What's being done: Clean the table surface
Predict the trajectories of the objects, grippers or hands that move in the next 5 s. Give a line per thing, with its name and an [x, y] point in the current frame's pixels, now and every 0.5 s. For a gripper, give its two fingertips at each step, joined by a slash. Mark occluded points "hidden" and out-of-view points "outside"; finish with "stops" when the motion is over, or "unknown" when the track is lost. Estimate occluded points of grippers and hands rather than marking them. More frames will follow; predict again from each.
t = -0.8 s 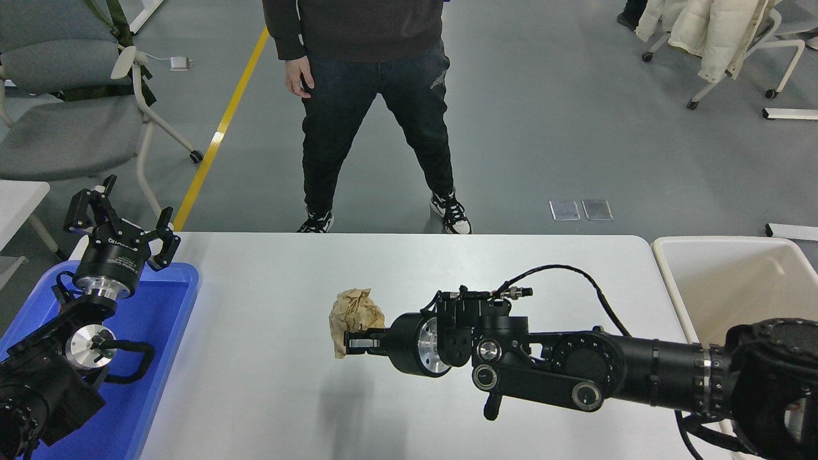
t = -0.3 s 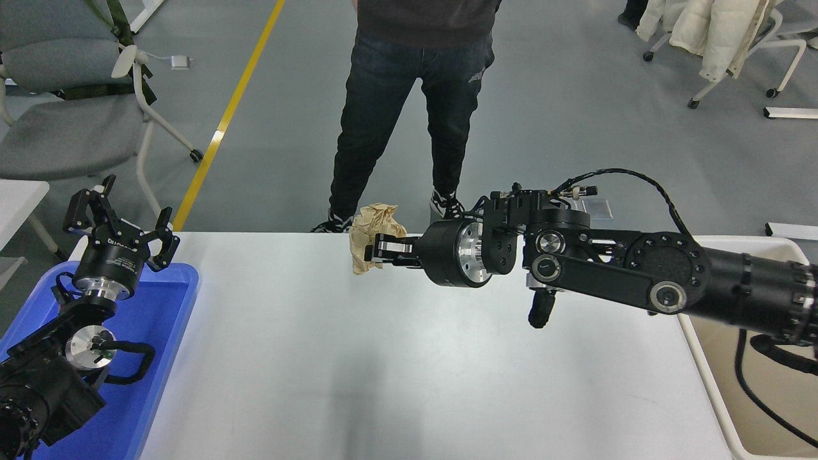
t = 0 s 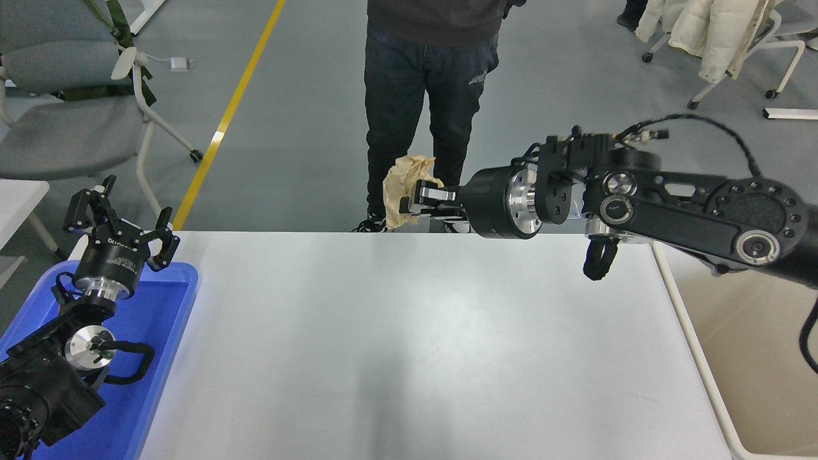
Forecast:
crumpled brown paper ball: [409, 190] [539, 141] [694, 132] [791, 162] hidden hidden hidden hidden [806, 328] hidden hidden
robot's right gripper: [399, 204]/[399, 204] [520, 155]/[520, 155] [687, 140]/[687, 140] [803, 180]/[803, 180] outside outside outside outside outside outside outside/[793, 277]

